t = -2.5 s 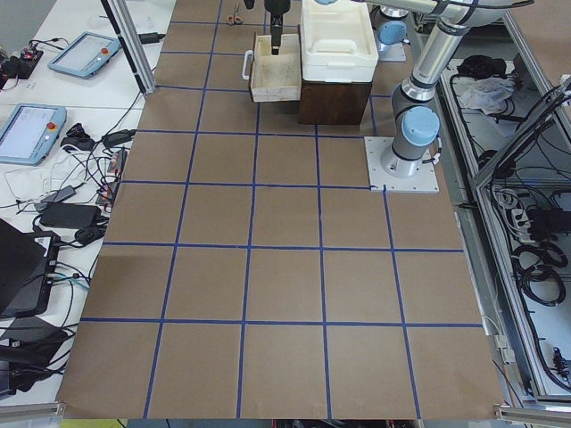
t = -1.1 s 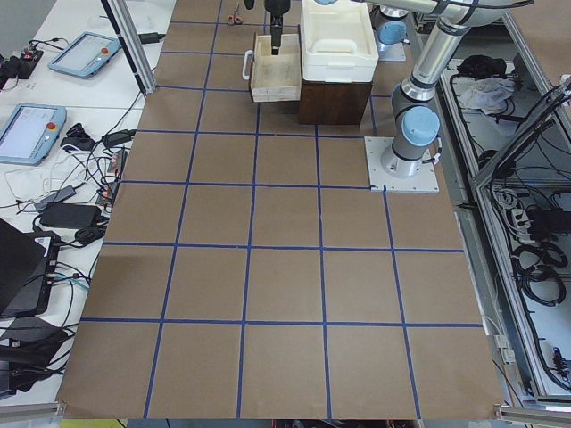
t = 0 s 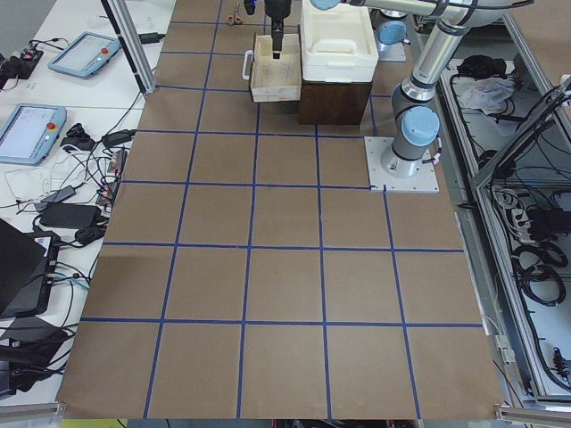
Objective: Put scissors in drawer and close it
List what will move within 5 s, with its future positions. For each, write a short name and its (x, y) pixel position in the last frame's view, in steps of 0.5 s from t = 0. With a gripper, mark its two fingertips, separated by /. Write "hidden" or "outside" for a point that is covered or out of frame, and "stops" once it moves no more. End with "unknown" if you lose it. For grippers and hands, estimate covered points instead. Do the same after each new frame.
robot's right gripper: outside outside outside outside outside outside (247, 3)/(230, 1) (240, 8)/(224, 5) (241, 12)/(225, 9) stops

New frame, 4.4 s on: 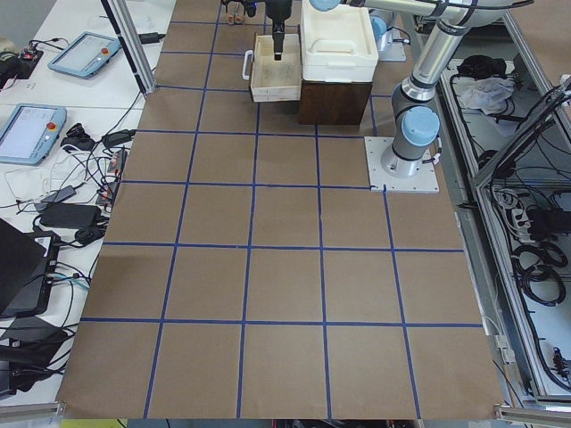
orange-handled scissors: (235, 16) (236, 16) (237, 15) (237, 12) (239, 9) (244, 10) (249, 16) (260, 40) (270, 61) (271, 69) (271, 74)
robot's right gripper: (243, 13)/(227, 11) (243, 13)/(228, 12) (239, 13)/(234, 13) (240, 7)/(234, 7) outside (245, 1)/(238, 0) (256, 22)/(249, 22) (271, 44)/(264, 44) (277, 58)/(270, 58) (278, 63)/(271, 63) (279, 55)/(260, 52)

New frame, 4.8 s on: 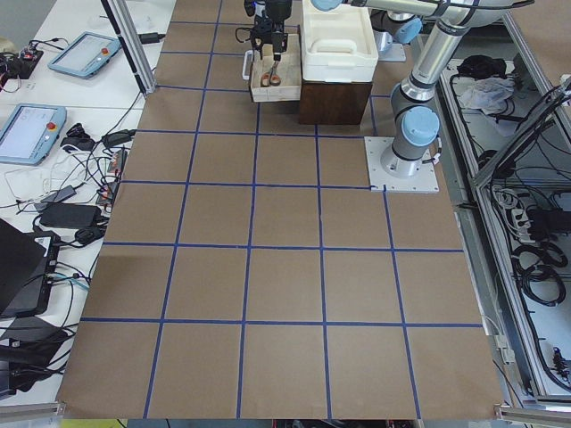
orange-handled scissors: (271, 74) (271, 74) (271, 74) (271, 74) (271, 74) (271, 74) (272, 74) (274, 74) (275, 74) (283, 73) (293, 73)
wooden drawer with white handle: (275, 68) (275, 68) (275, 68) (275, 68) (275, 68) (275, 68) (275, 68) (277, 68) (279, 68) (287, 68) (298, 68)
robot's left gripper: (278, 61)/(278, 42) (275, 66)/(276, 48) (255, 67)/(255, 49) (243, 66)/(242, 49) (231, 68)/(230, 53) (232, 77)/(232, 62) (235, 83)/(236, 69) (240, 84)/(240, 70) (247, 79)/(248, 66) (254, 75)/(255, 61) (263, 73)/(264, 60)
robot's right gripper: (279, 61)/(266, 61) (273, 39)/(255, 31) (268, 21)/(262, 9) (262, 0)/outside outside stops

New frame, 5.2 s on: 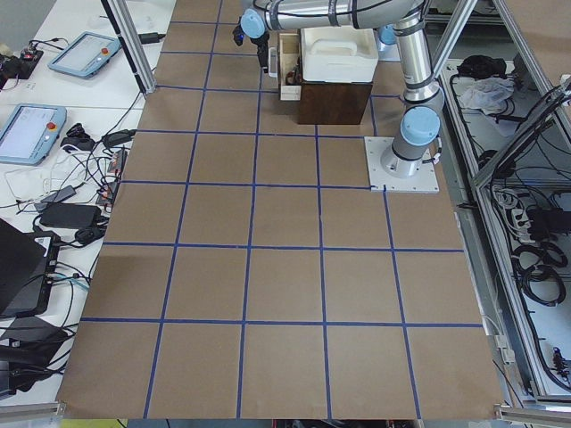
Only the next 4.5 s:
wooden drawer with white handle: (302, 68) (312, 68) (316, 68) stops
robot's left gripper: (267, 73)/(267, 60) (278, 75)/(278, 62) (286, 74)/(286, 62) (288, 73)/(288, 60) (268, 60)/(268, 46) (262, 42)/(263, 27) (280, 41)/(279, 25) (284, 53)/(283, 35) (275, 56)/(272, 38) (275, 57)/(274, 39)

